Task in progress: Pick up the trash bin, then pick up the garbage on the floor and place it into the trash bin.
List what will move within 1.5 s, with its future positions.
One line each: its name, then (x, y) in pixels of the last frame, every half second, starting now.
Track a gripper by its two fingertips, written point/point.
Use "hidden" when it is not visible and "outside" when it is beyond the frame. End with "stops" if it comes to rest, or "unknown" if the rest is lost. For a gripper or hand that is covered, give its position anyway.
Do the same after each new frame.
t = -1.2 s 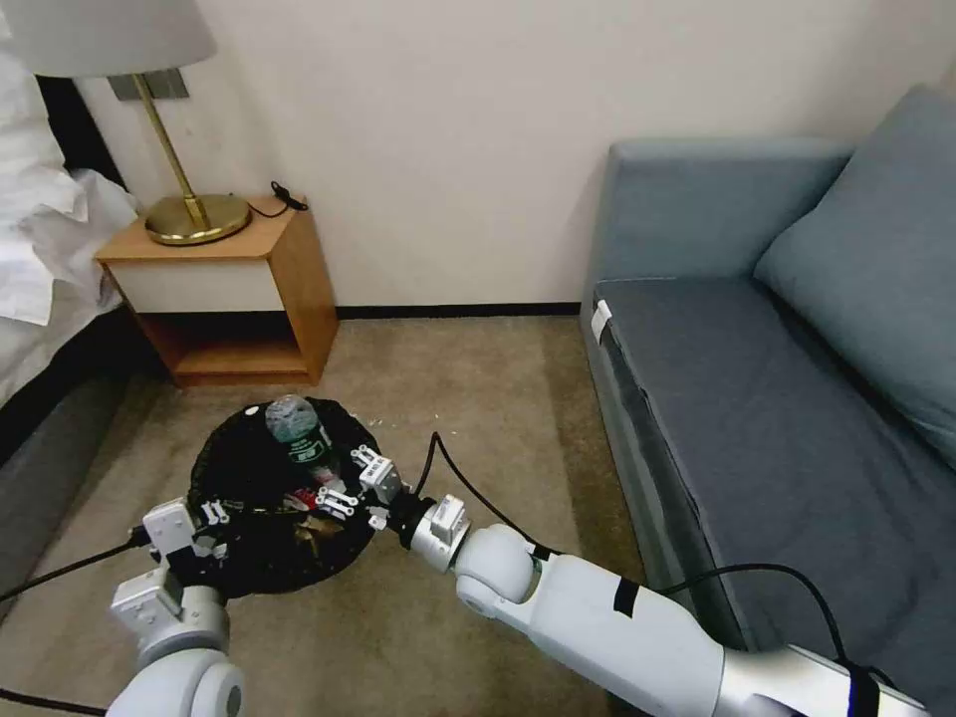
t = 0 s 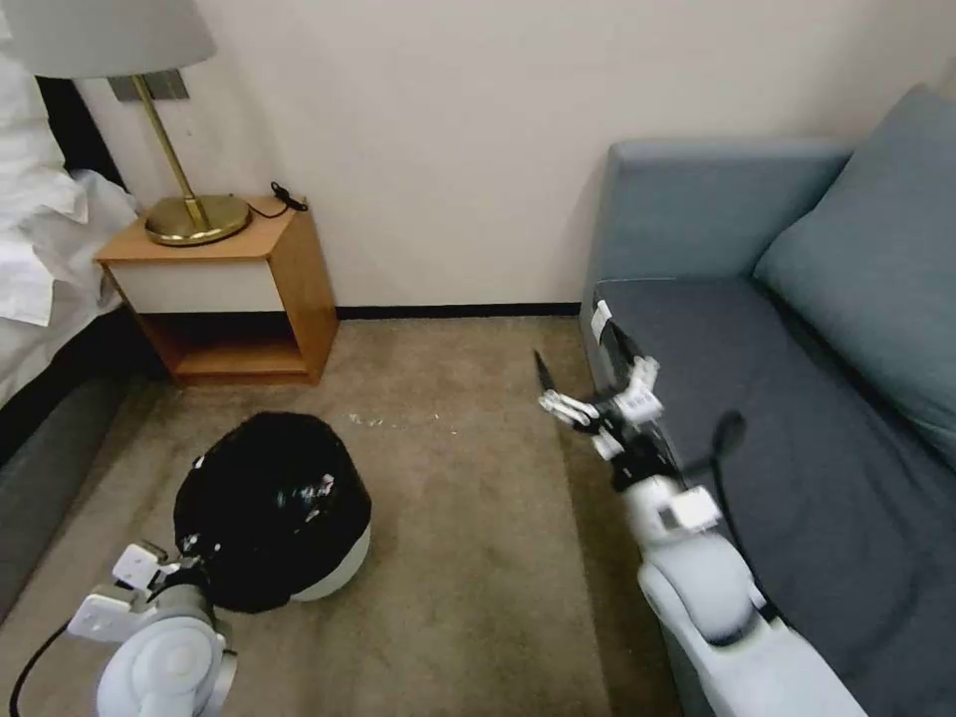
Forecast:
trash bin with black liner: (273, 511) (280, 526) (283, 535) (281, 536)
robot's left gripper: (198, 533)/(200, 529) (187, 585)/(198, 566) (152, 455)/(214, 429) (235, 432)/(310, 426)
robot's right gripper: (605, 323)/(531, 350) (667, 381)/(582, 402) (689, 402)/(601, 412) (713, 428)/(618, 433)

